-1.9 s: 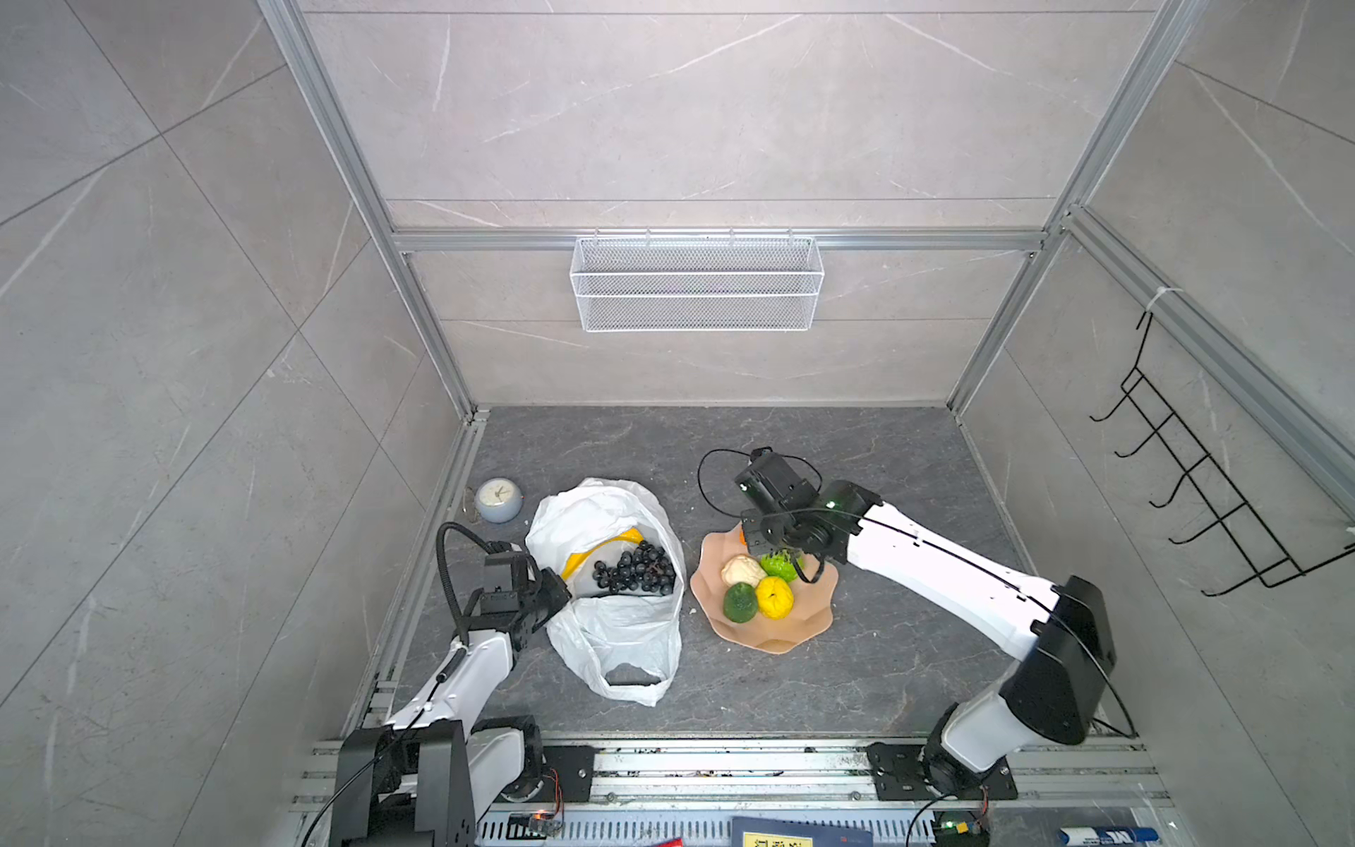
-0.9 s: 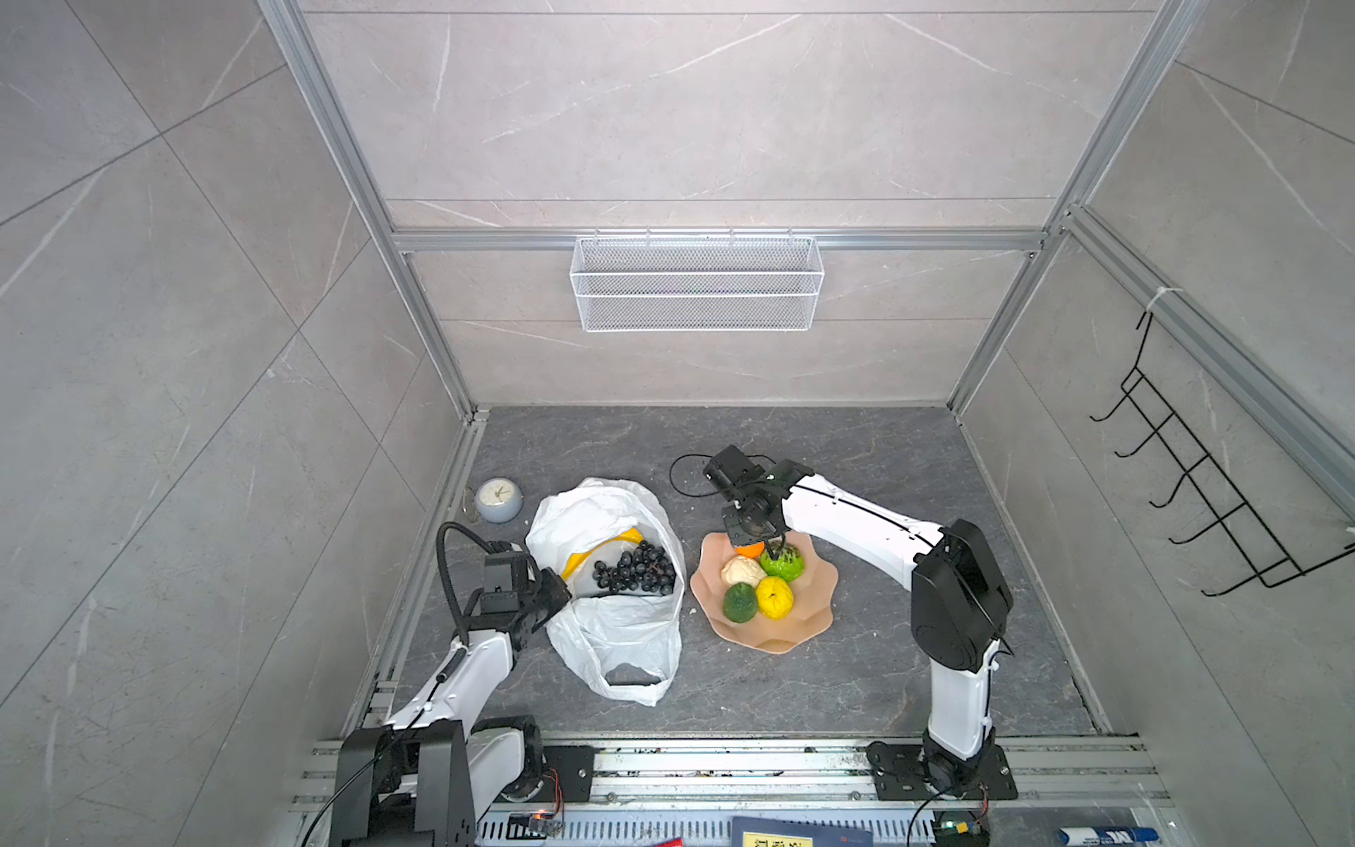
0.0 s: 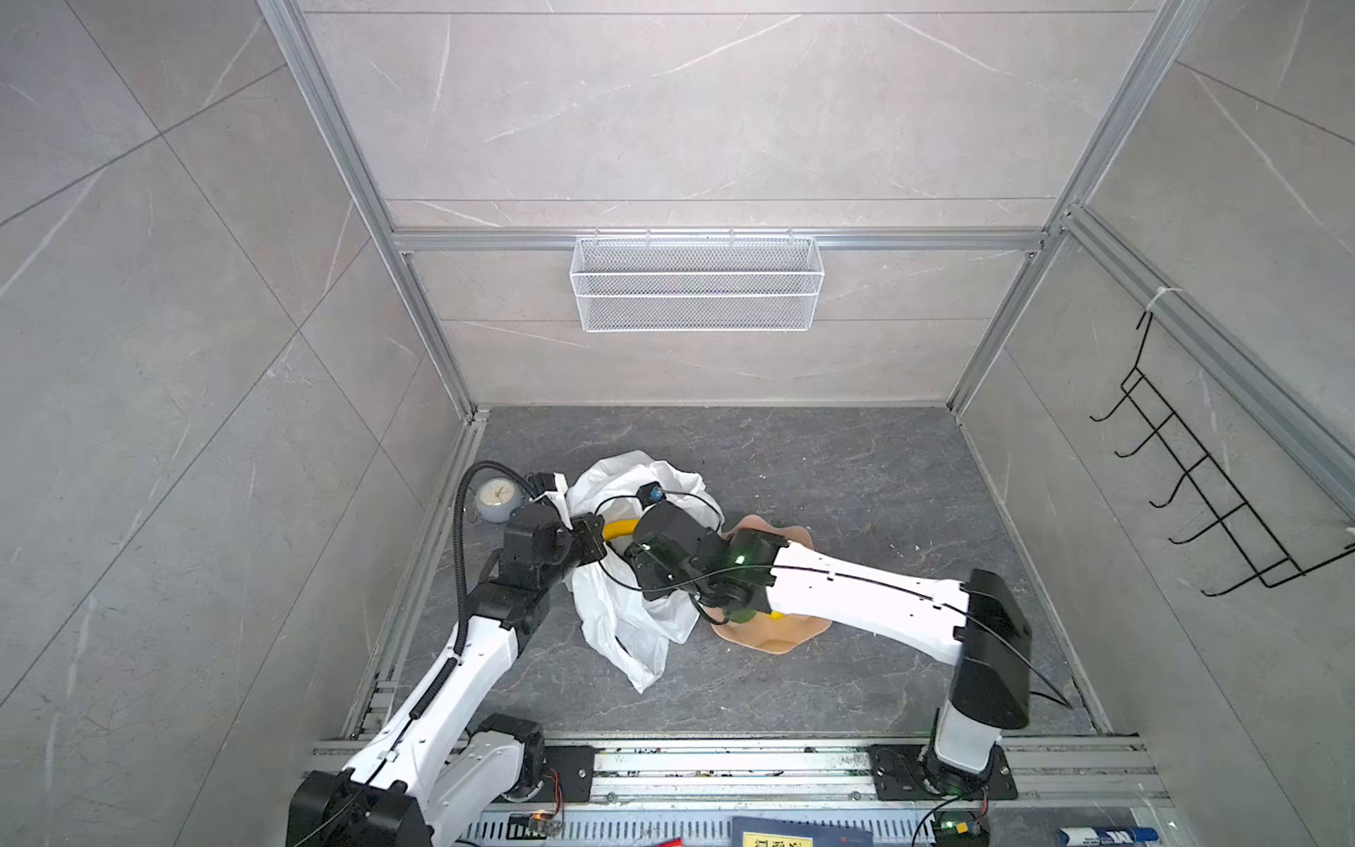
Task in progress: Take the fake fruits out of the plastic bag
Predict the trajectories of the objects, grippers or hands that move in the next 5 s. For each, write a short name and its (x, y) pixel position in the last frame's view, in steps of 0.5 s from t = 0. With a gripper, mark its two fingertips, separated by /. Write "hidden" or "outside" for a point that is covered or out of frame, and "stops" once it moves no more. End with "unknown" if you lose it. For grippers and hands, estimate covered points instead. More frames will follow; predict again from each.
white plastic bag: (639, 561) (637, 578) (625, 593) stops
left gripper: (599, 531)/(603, 540) (595, 565)/(599, 574) (580, 589)/(584, 597) (578, 594)/(582, 602) (576, 599)/(580, 607) (574, 603)/(578, 612) (574, 603)/(578, 612) (574, 603)/(578, 612) (574, 601)/(578, 610) (575, 589)/(580, 598) (576, 583)/(580, 592)
right gripper: (633, 572)/(641, 544) (599, 587)/(603, 557) (597, 606)/(608, 578) (593, 601)/(604, 575) (590, 597)/(601, 572) (586, 593)/(597, 570) (584, 593)/(596, 571) (586, 596)/(599, 575) (602, 604)/(617, 583) (643, 606)/(659, 584) (719, 599)/(740, 579)

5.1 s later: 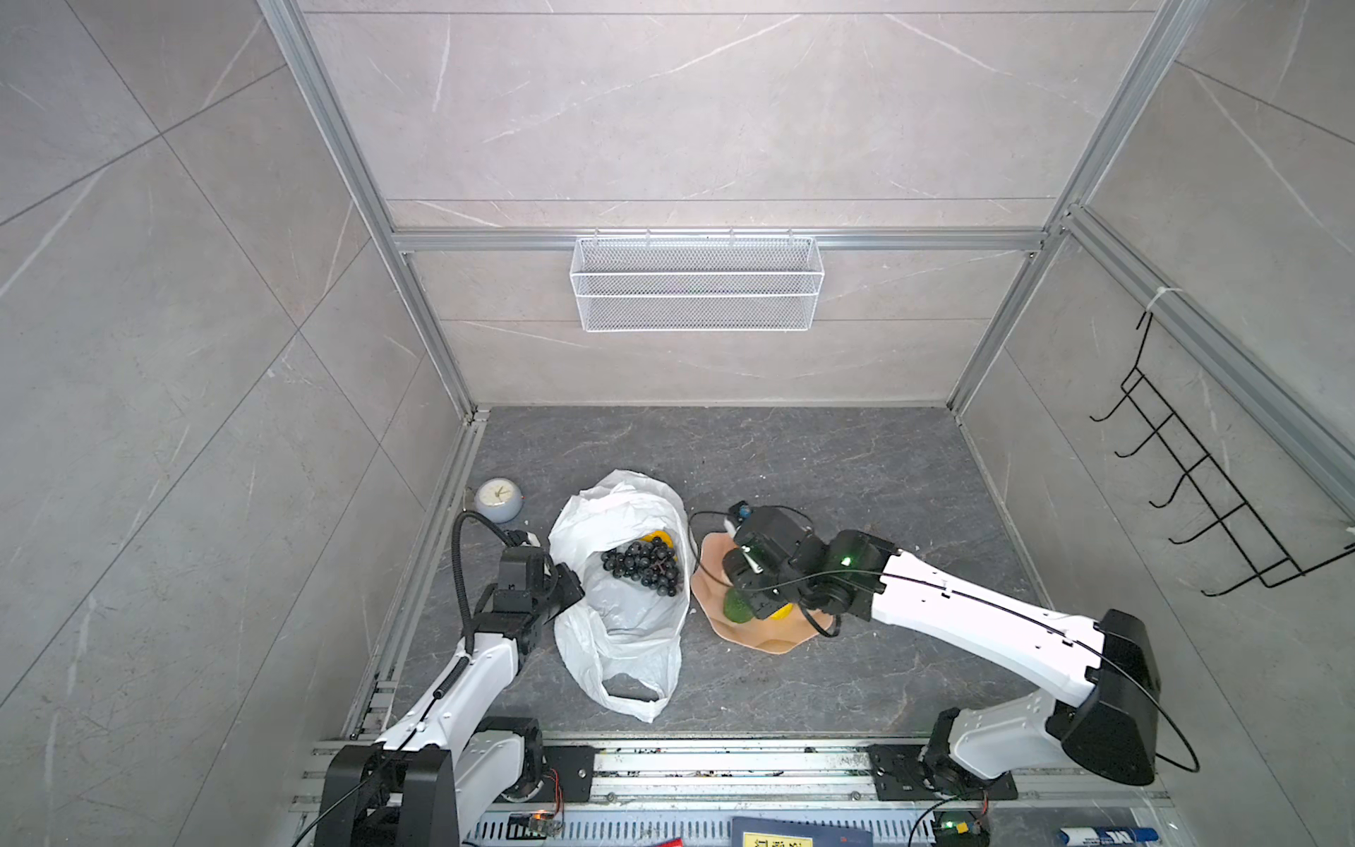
right gripper: (737, 597)/(758, 578) (794, 603)/(815, 582) (796, 606)/(817, 584) (793, 608)/(818, 584) (777, 608)/(804, 579) (702, 598)/(713, 570) (608, 584)/(613, 554) (581, 570)/(592, 543) (575, 562)/(589, 539) stops

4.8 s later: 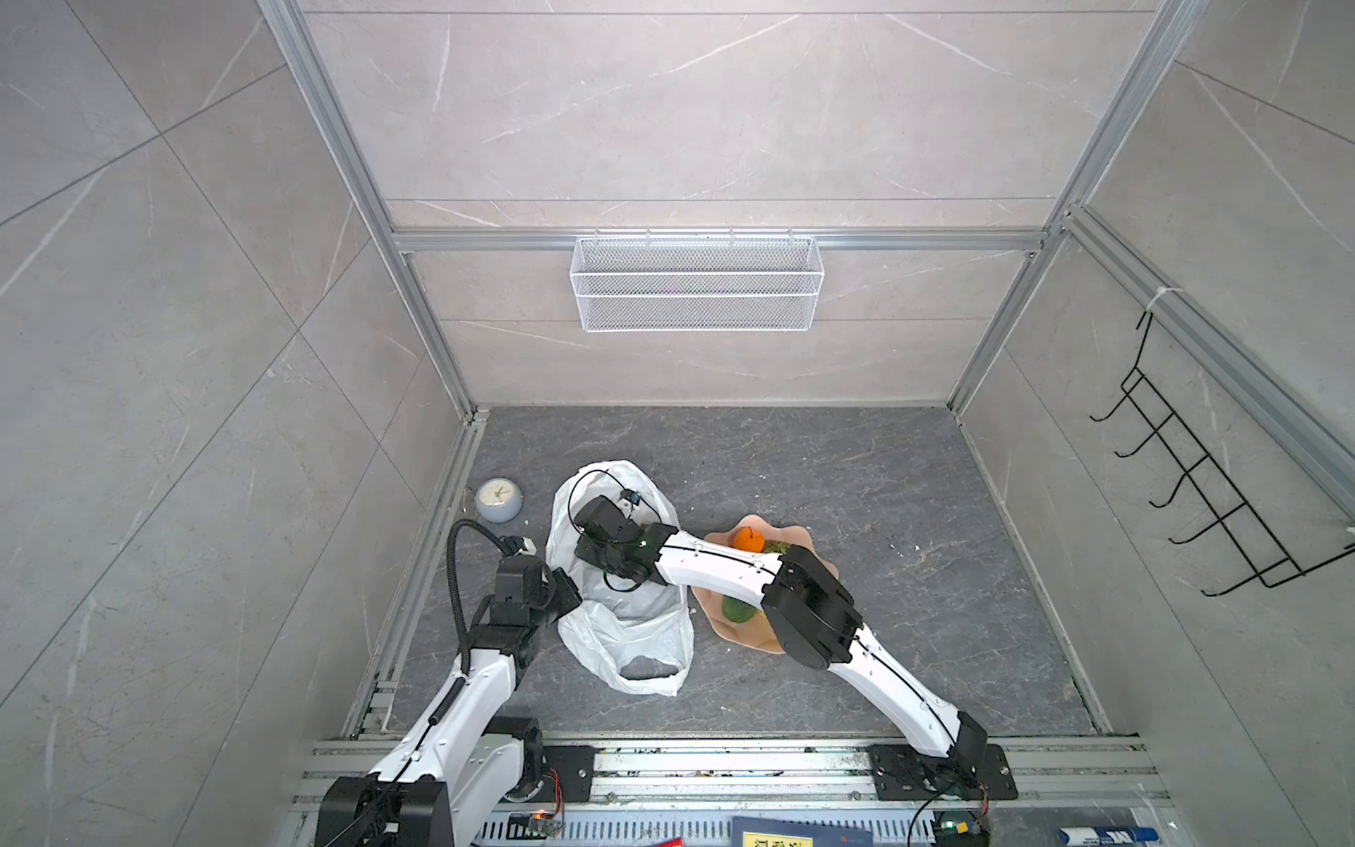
yellow banana: hidden hidden hidden (633, 549) (631, 561) (691, 546) (736, 536) (732, 545) (727, 554) stops
right gripper: (576, 555)/(586, 542) (580, 565)/(591, 553) (599, 579)/(613, 573) (611, 591)/(628, 589) (615, 603)/(632, 601) (672, 591)/(689, 590) (712, 581)/(729, 581) (708, 582)/(725, 582) (707, 582)/(724, 582) (705, 582)/(727, 581) (687, 584)/(715, 573)

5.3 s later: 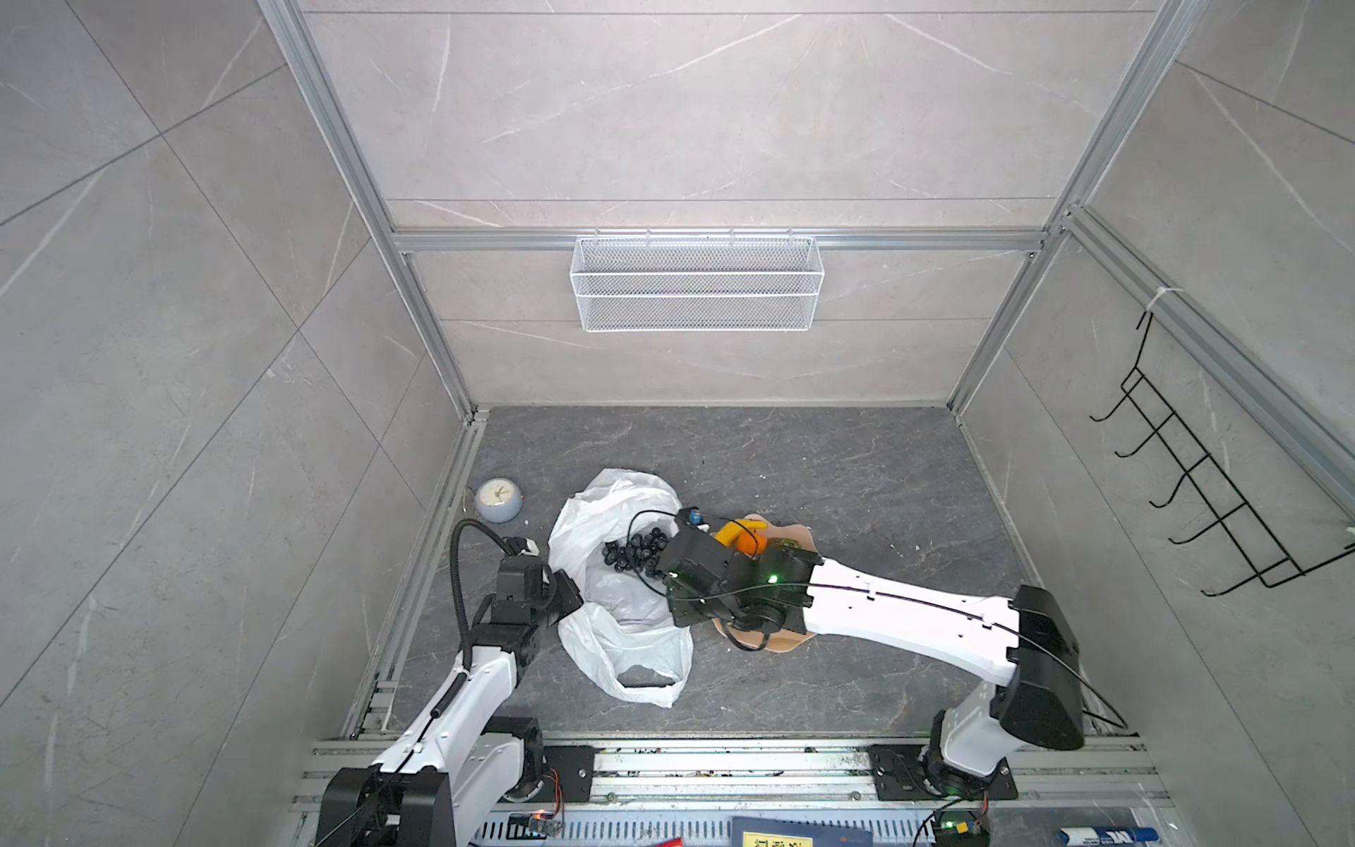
bunch of dark grapes: (644, 555) (644, 557) (646, 557) (647, 557) (640, 557) (626, 559) (624, 559) (622, 559) (621, 558) stops
right gripper: (667, 587)/(688, 565) (633, 576)/(646, 548) (632, 565)/(647, 540) (628, 555)/(645, 531) (617, 558)/(632, 534) (596, 570)/(606, 543) (609, 572)/(621, 546) (622, 574)/(635, 548) (614, 571)/(628, 546) (604, 568)/(619, 543) (597, 565)/(612, 540)

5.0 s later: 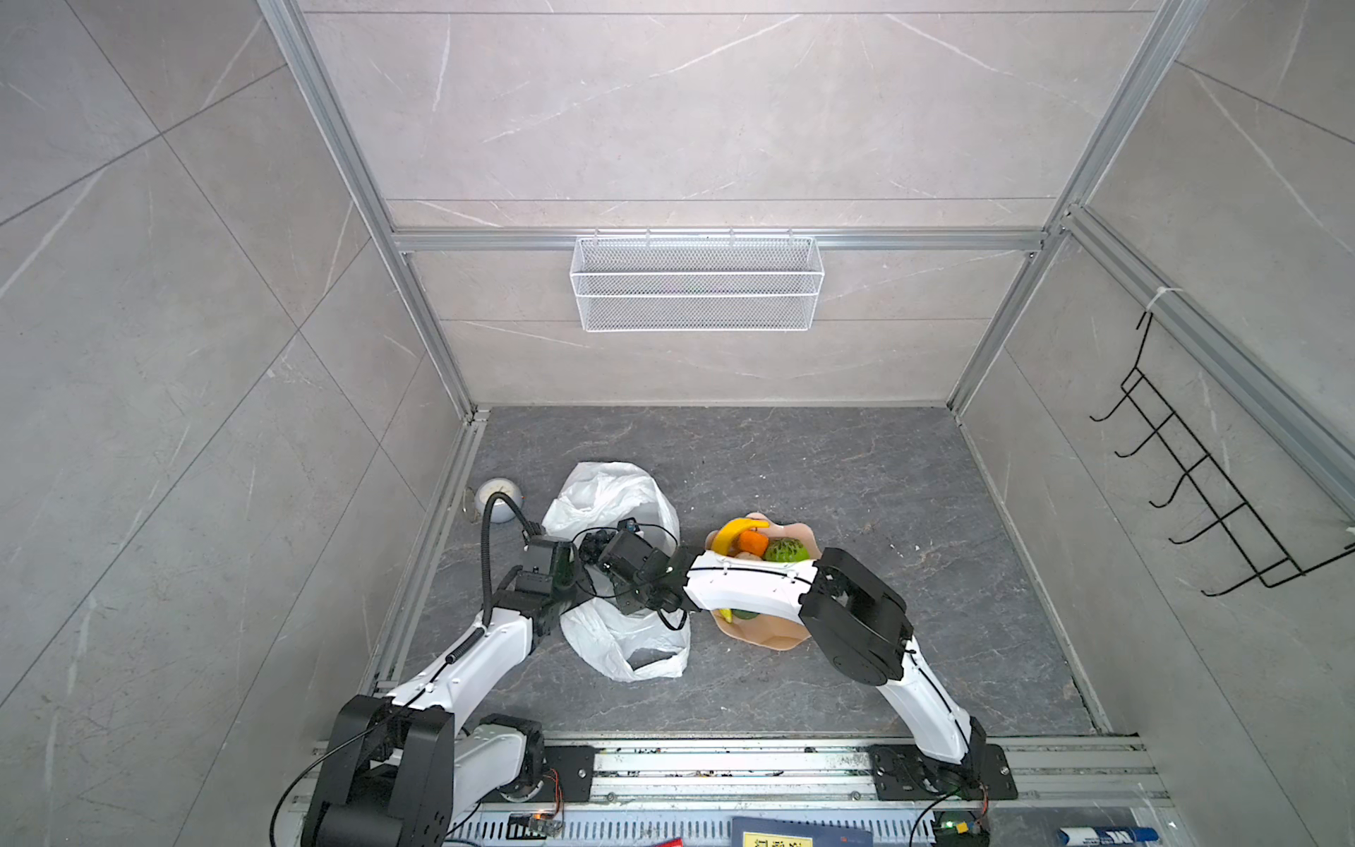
bunch of dark grapes: (614, 551) (618, 553) (620, 553) (620, 553) (620, 553) (620, 553) (622, 553) (632, 553) (647, 551) (704, 536) (746, 571)
right gripper: (597, 565)/(612, 540) (610, 565)/(622, 540) (618, 570)/(629, 542) (622, 570)/(633, 542) (628, 568)/(637, 542) (622, 564)/(630, 543) (623, 556)/(628, 548) (629, 549)/(634, 541) (642, 542)/(649, 534) (711, 527)/(719, 521) (754, 560)/(763, 553)

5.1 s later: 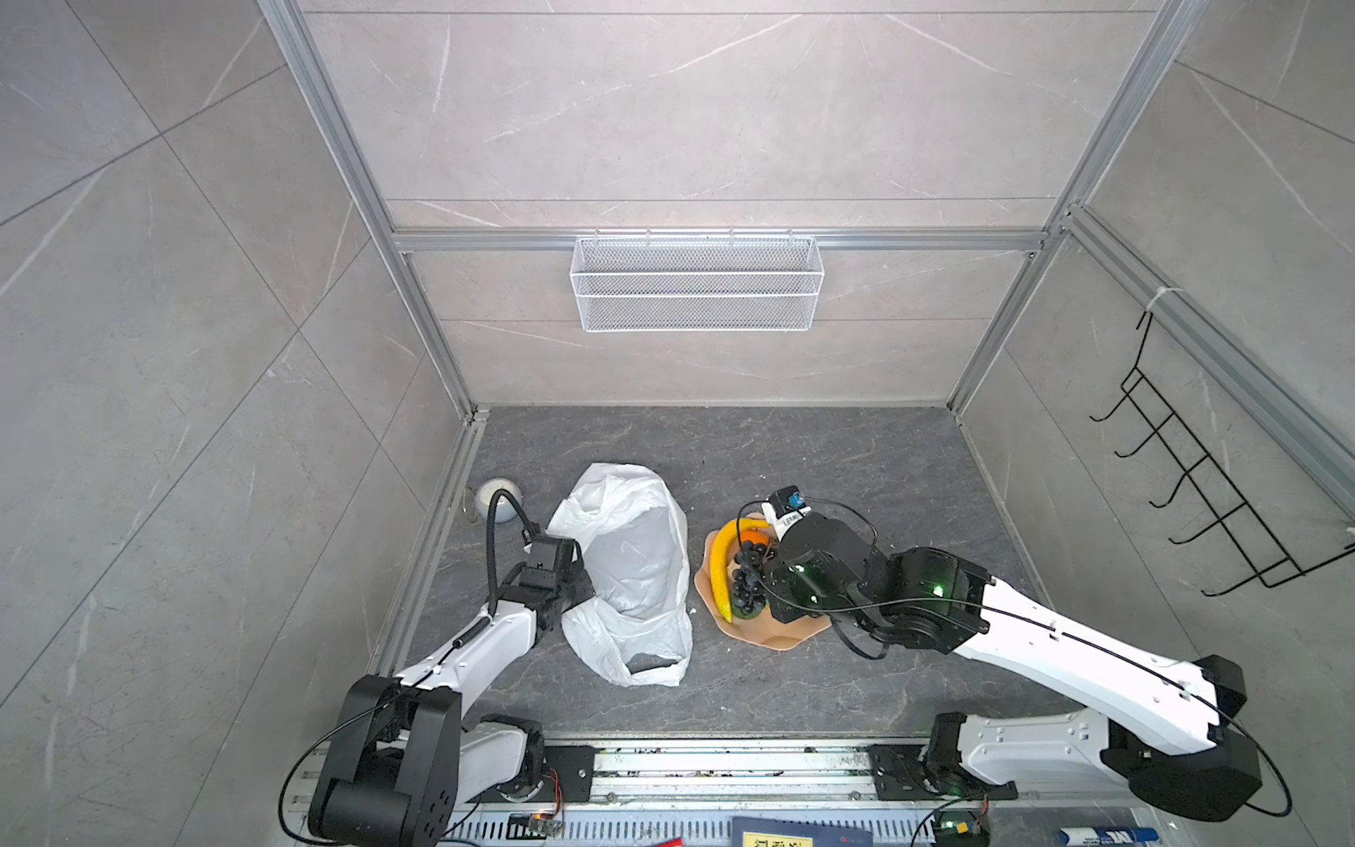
white plastic bag: (622, 574) (622, 574) (622, 574) (622, 574) (622, 574) (624, 573) (643, 537) (688, 463) (722, 444) stops
bunch of dark grapes: (754, 580) (752, 599) (762, 608) (767, 609) stops
left gripper: (589, 580)/(593, 589) (589, 580)/(593, 589) (589, 580)/(593, 589) (589, 580)/(593, 589) (589, 580)/(593, 589) (589, 580)/(593, 589) (605, 532)/(608, 541) (647, 431)/(649, 440) (686, 407)/(688, 418) (689, 408)/(691, 435) (671, 498)/(673, 534)
right gripper: (762, 567)/(771, 561) (758, 584)/(767, 578) (763, 597)/(772, 591) (760, 597)/(775, 588) (755, 594)/(778, 581) (763, 586)/(788, 572) (795, 587)/(817, 567) (844, 603)/(857, 573) (840, 610)/(852, 580) stops

